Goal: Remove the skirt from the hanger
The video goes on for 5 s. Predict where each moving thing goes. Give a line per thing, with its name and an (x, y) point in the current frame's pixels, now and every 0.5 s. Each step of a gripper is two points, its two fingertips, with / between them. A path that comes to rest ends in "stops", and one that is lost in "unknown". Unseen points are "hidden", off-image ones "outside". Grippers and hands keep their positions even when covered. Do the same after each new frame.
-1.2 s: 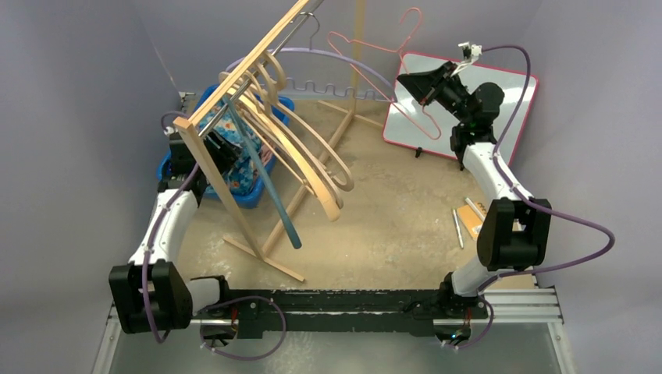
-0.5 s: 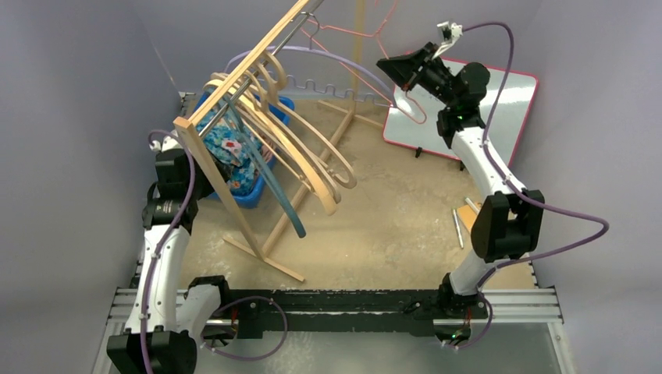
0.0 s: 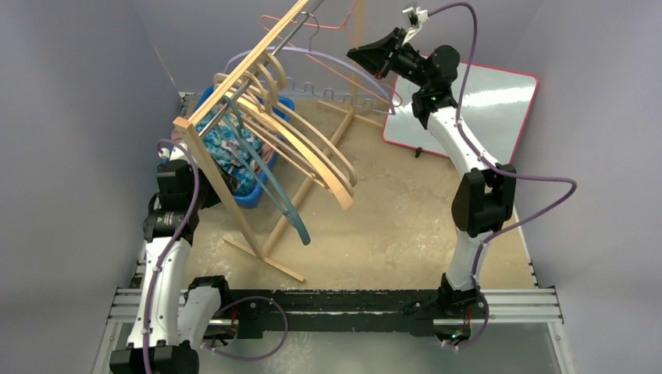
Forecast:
pink wire hanger: (336, 45) (326, 39) (313, 39) (306, 33) (296, 33) (288, 39) (303, 44) (336, 47) (343, 54) stops
teal plastic hanger: (258, 168) (257, 165) (257, 164) (259, 161) (260, 158) (260, 155) (255, 152) (240, 150) (229, 151) (240, 154) (258, 166)
robot's left gripper: (220, 188)/(237, 179) (218, 186)/(235, 178) (217, 186)/(234, 178) (215, 186)/(233, 178) (215, 186)/(232, 177) (215, 186)/(232, 178) (212, 181)/(229, 172) (217, 164)/(233, 155) (228, 158)/(243, 154) (233, 169)/(247, 167) (236, 172)/(249, 169)
robot's right gripper: (348, 52)/(348, 52) (342, 47)/(343, 47) (333, 51)/(333, 51) (329, 53)/(329, 53) (321, 45)/(321, 45) (308, 55)/(308, 55) (311, 81)/(320, 68) (394, 103)/(419, 99) (408, 157)/(436, 153) (422, 170)/(452, 165) (429, 172)/(459, 171)

